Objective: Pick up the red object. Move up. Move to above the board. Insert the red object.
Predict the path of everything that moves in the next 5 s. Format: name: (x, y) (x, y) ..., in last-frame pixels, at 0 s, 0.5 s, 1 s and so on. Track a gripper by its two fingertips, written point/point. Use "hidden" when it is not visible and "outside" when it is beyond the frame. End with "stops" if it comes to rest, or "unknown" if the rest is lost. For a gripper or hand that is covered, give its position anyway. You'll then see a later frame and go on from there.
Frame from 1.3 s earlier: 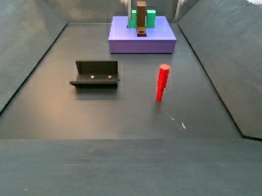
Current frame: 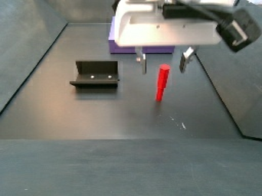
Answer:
red stepped peg: (163, 81) (162, 81) (162, 81) (162, 78) (164, 70) (165, 63) (166, 59) hidden hidden hidden hidden
robot gripper: (144, 73)/(182, 72) (149, 77)/(177, 76) (153, 81)/(171, 81) (157, 81)/(169, 80) (158, 73)/(171, 73) (160, 66)/(172, 65) (160, 62)/(173, 61) outside outside outside outside

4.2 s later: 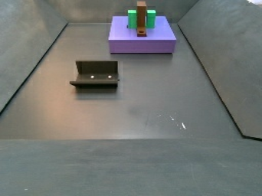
red stepped peg: hidden hidden hidden hidden (144, 11) (143, 16) (143, 20) (142, 23) (142, 25) (143, 27) (143, 28)
robot gripper: outside outside outside outside (140, 13)/(149, 13) (139, 17)/(148, 17) (139, 21)/(147, 21) (138, 24)/(147, 24) (138, 26)/(147, 26) (138, 28)/(147, 28) (138, 29)/(147, 29)

